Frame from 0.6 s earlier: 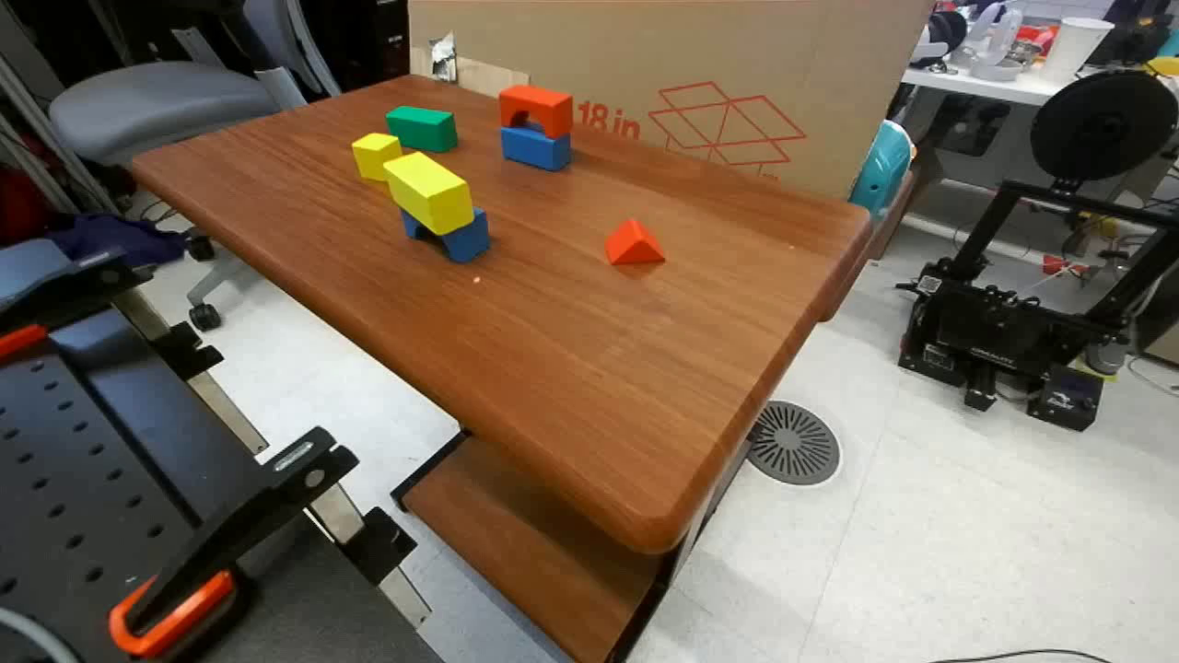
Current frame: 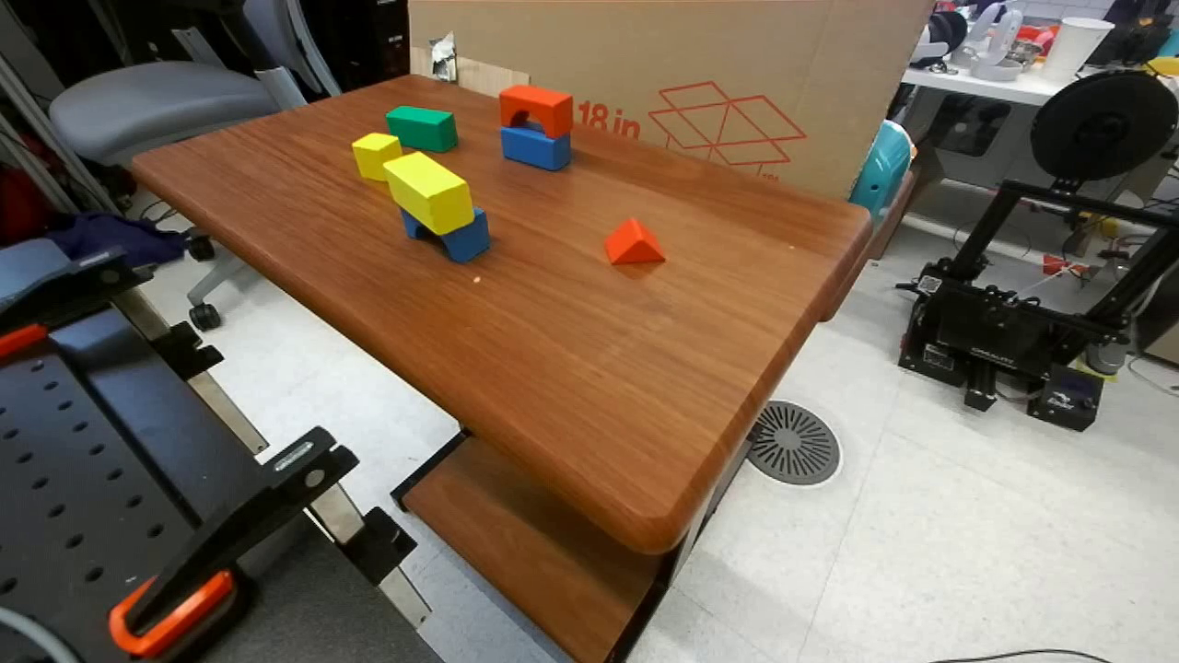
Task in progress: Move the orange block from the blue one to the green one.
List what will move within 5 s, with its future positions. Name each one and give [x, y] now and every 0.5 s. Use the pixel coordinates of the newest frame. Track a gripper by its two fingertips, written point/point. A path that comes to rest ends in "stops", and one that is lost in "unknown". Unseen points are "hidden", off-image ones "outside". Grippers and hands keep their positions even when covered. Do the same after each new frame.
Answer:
black robot gripper: outside outside outside outside outside outside outside outside [489, 51]/[578, 69] [490, 82]/[568, 100] [491, 109]/[555, 125]

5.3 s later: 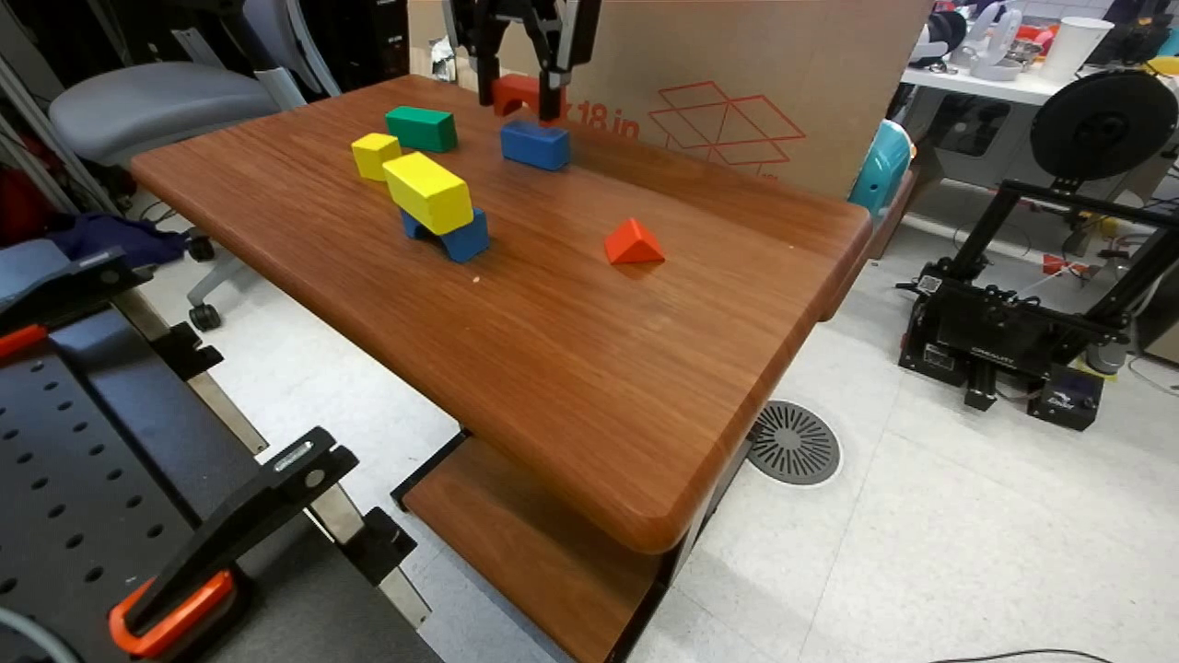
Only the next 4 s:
orange arch block: [529, 99] [482, 49] [429, 65] [406, 80] [408, 87] [414, 90] stops
black robot gripper: [486, 103]/[549, 118] [441, 55]/[502, 66] [386, 72]/[448, 82] [362, 87]/[426, 95] [365, 94]/[429, 102] [372, 97]/[436, 106] [379, 101]/[443, 110] [377, 101]/[440, 111] [365, 97]/[444, 106]

